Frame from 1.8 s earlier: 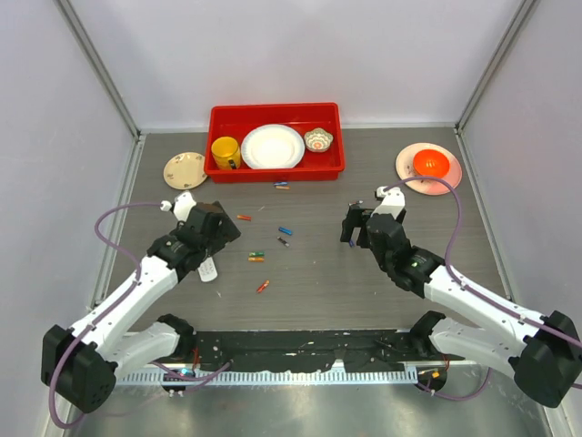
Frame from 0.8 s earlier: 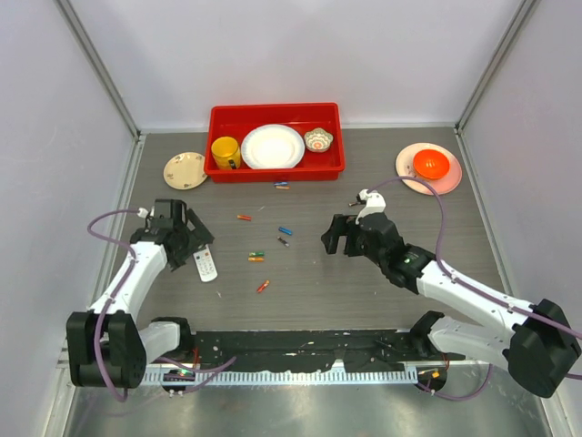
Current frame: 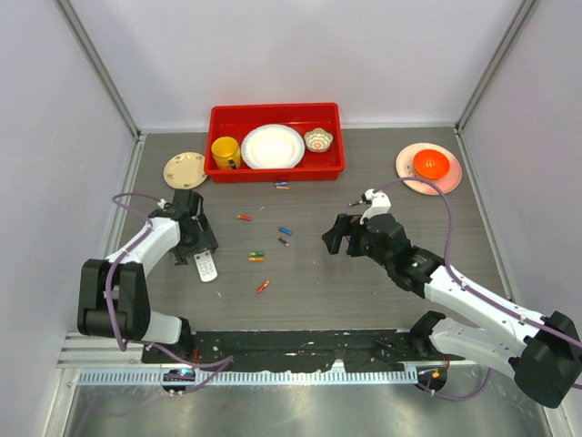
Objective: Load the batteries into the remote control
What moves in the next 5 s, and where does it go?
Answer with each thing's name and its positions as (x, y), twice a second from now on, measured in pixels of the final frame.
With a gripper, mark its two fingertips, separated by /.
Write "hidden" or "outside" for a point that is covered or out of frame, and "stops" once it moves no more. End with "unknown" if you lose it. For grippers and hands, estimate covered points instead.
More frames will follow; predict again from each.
white remote control: (204, 259) (204, 259) (202, 257) (249, 260) (289, 263) (298, 260) (307, 252) (313, 248) (317, 245) (320, 243) (322, 243)
robot's left gripper: (188, 263)/(211, 252) (190, 265)/(212, 256) (197, 262)/(210, 256) (237, 239)/(253, 237) (284, 259)/(300, 259) (292, 258)/(307, 256) (306, 244)/(312, 242) (316, 244)/(319, 243) (320, 243)/(321, 243) (323, 238)/(324, 237) (326, 239)/(326, 240)
robot's right gripper: (324, 237)/(352, 234) (326, 237)/(353, 235) (328, 237)/(355, 235) (333, 232)/(361, 230) (343, 233)/(372, 232) (341, 240)/(370, 240) (325, 249)/(347, 244) (313, 262)/(327, 256) (318, 256)/(325, 254) (317, 258)/(319, 256) (316, 254)/(316, 253)

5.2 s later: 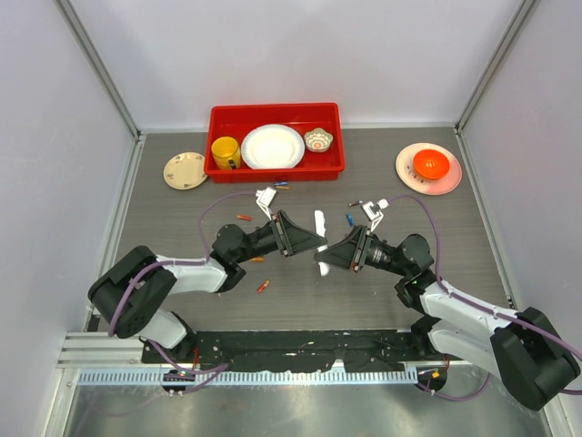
white remote control: (322, 243) (324, 246) (327, 243) (324, 245) (324, 244) (323, 244) (314, 242) (300, 240) (291, 240) (299, 254) (292, 251)
white battery cover: hidden (326, 261) (331, 260) hidden hidden hidden hidden (307, 254) (301, 253) (305, 266) (298, 264)
robot's left gripper: (326, 240)/(326, 240) (324, 235)/(324, 232) (314, 217)/(326, 219) (312, 236)/(328, 236) (323, 237)/(333, 237) (330, 237)/(334, 237) (317, 231)/(321, 231) (301, 231)/(305, 231) (291, 232)/(295, 231) (300, 247)/(305, 248) (293, 243)/(298, 244)
robot's right gripper: (316, 255)/(316, 254) (318, 260)/(322, 255) (322, 258)/(334, 252) (319, 260)/(333, 253) (318, 259)/(332, 252) (319, 259)/(334, 252) (314, 257)/(337, 247) (322, 255)/(339, 255) (324, 248)/(341, 250) (315, 259)/(330, 260) (319, 256)/(325, 260)

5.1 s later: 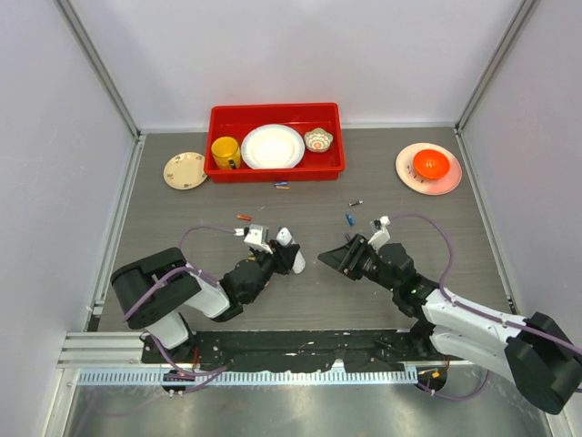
robot's right gripper: (319, 257)/(326, 260) (309, 259)/(315, 265) (305, 262)/(309, 267) (302, 260)/(305, 265) (301, 259)/(306, 266) (301, 262)/(305, 269) (301, 263)/(305, 268) (301, 265)/(304, 268) stops

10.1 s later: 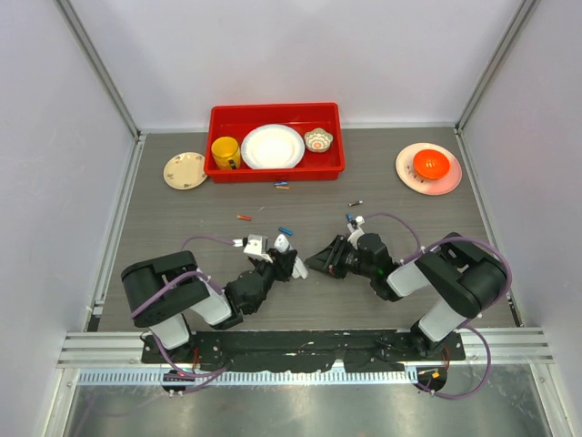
white remote control: (289, 257) (283, 245) (278, 232) (291, 245) (293, 259) (290, 268) (282, 271) stops
white battery cover: (301, 269) (318, 280) (326, 283) stops
robot's left gripper: (289, 249)/(295, 250) (283, 247)/(290, 248) (273, 214)/(278, 213) (294, 237)/(295, 235) (296, 249)/(296, 247) (295, 260)/(295, 260) (284, 261)/(284, 262) stops
robot's right gripper: (307, 261)/(310, 264) (311, 256)/(321, 261) (315, 244)/(329, 242) (338, 245)/(356, 243) (354, 239)/(374, 241) (345, 241)/(360, 239) (348, 243)/(360, 241) (347, 241)/(357, 240) (347, 241)/(354, 240) (347, 242)/(350, 241) (328, 250)/(331, 249)

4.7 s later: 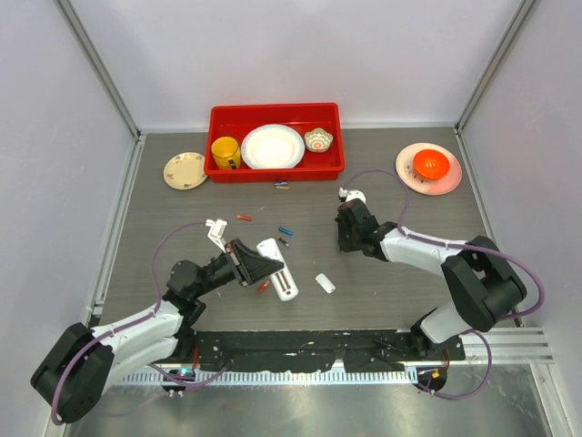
white remote control: (277, 269) (278, 269) (279, 268) (281, 263) (285, 255) (305, 246) (308, 249) (308, 255) (309, 256) (311, 260) (315, 261)
purple battery: hidden hidden hidden hidden (329, 238) (326, 270) (318, 272) stops
robot's left gripper: (282, 261)/(282, 262) (283, 261)/(283, 262) (283, 261)/(283, 262) (283, 261)/(283, 262) (288, 246)/(289, 247) (308, 238)/(310, 237) (313, 241)/(315, 241) (314, 247)/(315, 247) (315, 249)/(317, 249) (317, 253)/(318, 253) (321, 255)/(323, 256)
robot's right gripper: (341, 243)/(344, 242) (326, 252)/(329, 251) (328, 257)/(337, 252) (329, 255)/(331, 254) (331, 243)/(331, 243) (328, 275)/(329, 274) (320, 279)/(321, 279) stops

